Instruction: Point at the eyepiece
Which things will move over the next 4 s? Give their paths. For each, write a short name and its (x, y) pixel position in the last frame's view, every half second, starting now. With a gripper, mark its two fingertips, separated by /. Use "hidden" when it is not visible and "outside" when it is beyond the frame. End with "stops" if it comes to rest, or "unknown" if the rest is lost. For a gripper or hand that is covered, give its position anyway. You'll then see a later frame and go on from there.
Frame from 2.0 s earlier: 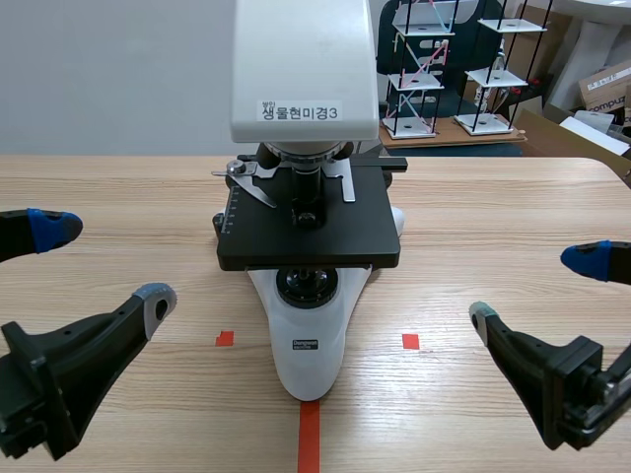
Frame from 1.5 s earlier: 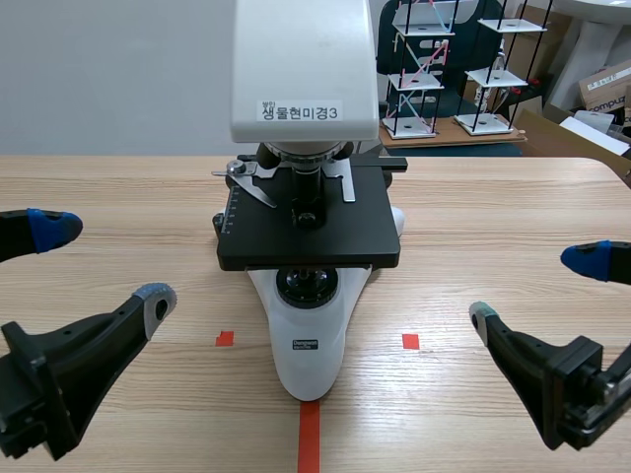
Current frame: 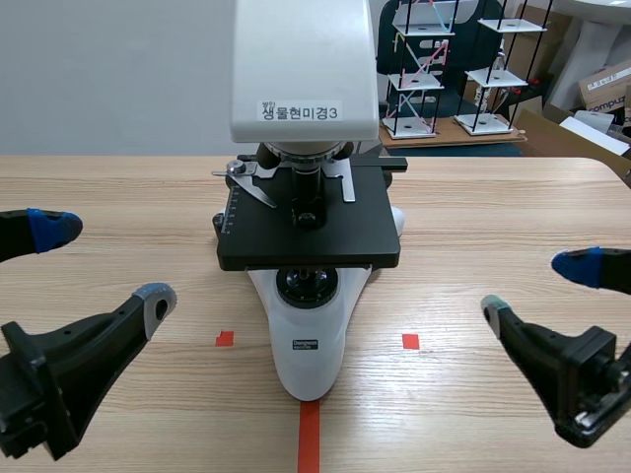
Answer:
robot's right gripper: (505, 301)/(571, 260) (534, 257)/(542, 252) (550, 90)/(551, 90) outside outside outside stops

